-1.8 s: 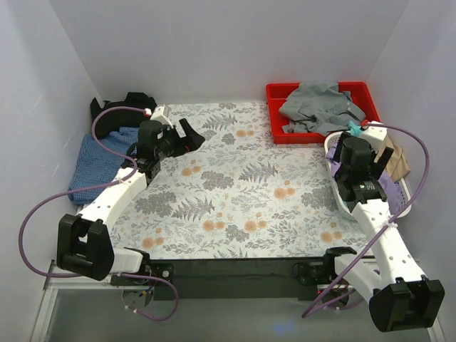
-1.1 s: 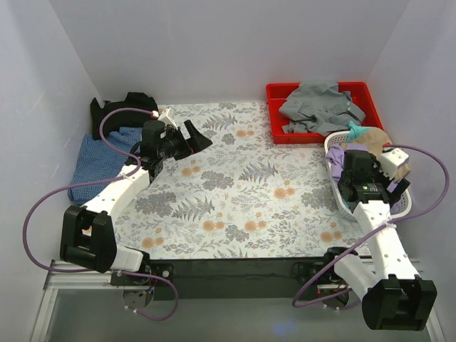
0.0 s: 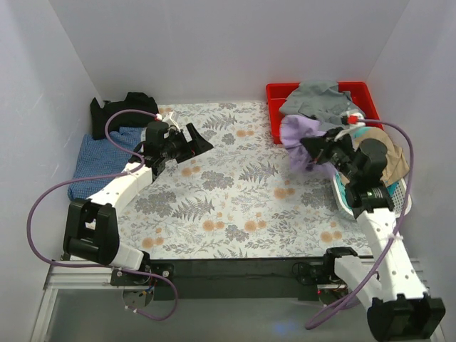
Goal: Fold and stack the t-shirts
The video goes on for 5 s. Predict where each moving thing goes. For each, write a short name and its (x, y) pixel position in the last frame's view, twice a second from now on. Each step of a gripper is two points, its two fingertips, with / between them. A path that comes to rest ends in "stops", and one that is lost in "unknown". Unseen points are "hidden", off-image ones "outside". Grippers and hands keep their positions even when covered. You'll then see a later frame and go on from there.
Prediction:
purple t-shirt: (308, 146) (192, 199) (211, 206) (212, 206) (212, 206) (212, 206) (222, 201) (249, 207) stops
robot's left gripper: (197, 153)/(212, 145) (178, 143)/(198, 133) (175, 154)/(195, 144) (185, 189)/(204, 179) (188, 193)/(206, 182) (192, 189)/(210, 178) (193, 186)/(212, 177) (195, 189)/(214, 181) (197, 200)/(217, 192) (199, 203)/(218, 195) (206, 214)/(207, 213)
robot's right gripper: (302, 138)/(302, 138) (208, 169)/(208, 169) (245, 165)/(262, 158) (246, 160)/(267, 151) (226, 149)/(244, 138) (238, 165)/(249, 157) (285, 147)/(285, 147) (300, 186)/(325, 186) (280, 170)/(302, 166) (270, 165)/(287, 163) (275, 167)/(275, 167)

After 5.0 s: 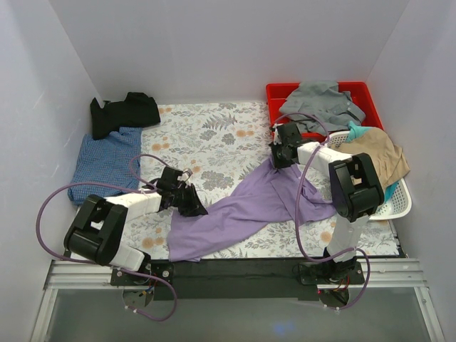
purple t-shirt: (249, 210) (244, 188) (238, 170) (234, 173) (232, 175) (232, 164) (232, 179) (235, 212) (230, 205) stops
robot's left gripper: (206, 214)/(208, 213) (194, 163)/(196, 163) (169, 193)/(192, 188) (180, 187)/(203, 181) (196, 186)/(197, 185) (186, 142)/(188, 141) (145, 128)/(147, 128) (142, 158)/(144, 159) (182, 169)/(184, 168) (159, 157)/(176, 148) (162, 150)/(181, 142)
robot's right gripper: (275, 167)/(275, 167) (278, 144)/(278, 144) (283, 136)/(283, 136) (283, 136)/(283, 136) (283, 136)/(283, 136) (294, 132)/(294, 132) (330, 121)/(330, 121) (340, 131)/(340, 131) (275, 146)/(275, 146) (257, 120)/(267, 118) (258, 128)/(278, 122)

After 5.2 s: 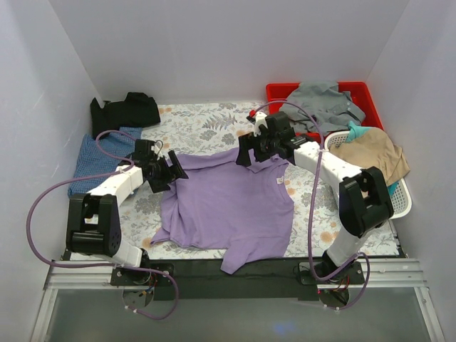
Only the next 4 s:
purple t-shirt: (228, 204) (228, 204) (228, 204) (226, 201) (211, 183) (216, 179) (235, 188) (239, 192) (239, 192)
robot's left gripper: (170, 187)/(188, 176) (158, 177)/(177, 165) (162, 172)/(173, 163) (165, 147)/(166, 146) (146, 126)/(163, 120) (145, 133)/(165, 126) (156, 145)/(176, 139) (160, 186)/(178, 177) (162, 179)/(176, 172)
robot's right gripper: (237, 161)/(253, 155) (230, 167)/(245, 161) (224, 177)/(238, 170) (229, 185)/(244, 177) (231, 190)/(245, 183) (243, 188)/(261, 183) (270, 209)/(292, 207) (239, 179)/(260, 172) (233, 181)/(252, 173)

